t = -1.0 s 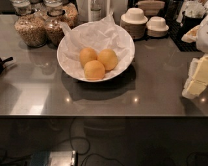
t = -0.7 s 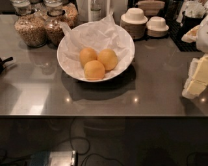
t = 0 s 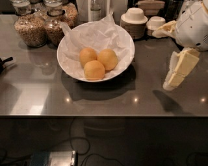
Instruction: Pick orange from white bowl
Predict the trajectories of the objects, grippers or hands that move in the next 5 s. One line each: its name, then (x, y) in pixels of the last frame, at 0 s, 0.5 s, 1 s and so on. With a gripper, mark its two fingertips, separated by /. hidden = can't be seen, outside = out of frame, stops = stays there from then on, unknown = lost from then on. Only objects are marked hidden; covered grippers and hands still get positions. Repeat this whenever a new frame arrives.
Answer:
robot gripper: (154, 34)/(166, 88) (123, 16)/(140, 71) (97, 1)/(113, 54) (81, 5)/(94, 51) (83, 15)/(95, 53) (89, 23)/(101, 57) (95, 26)/(108, 60) (99, 31)/(112, 61) (99, 38)/(109, 59) (98, 37)/(109, 60) (98, 39)/(109, 62)

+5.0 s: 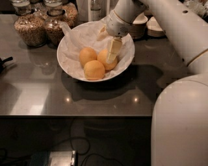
orange: (108, 59) (108, 59) (108, 59) (107, 60) (107, 60) (108, 55) (109, 50) (110, 45) (108, 46) (106, 50) (103, 52)
robot gripper: (98, 39)/(109, 62) (101, 44)/(110, 65) (103, 49)/(110, 69) (102, 51)/(109, 70) (102, 52)/(108, 70) (103, 47)/(109, 66) (102, 41)/(110, 63) (101, 34)/(113, 61) (95, 34)/(112, 64) (90, 39)/(115, 70) (85, 41)/(113, 72)

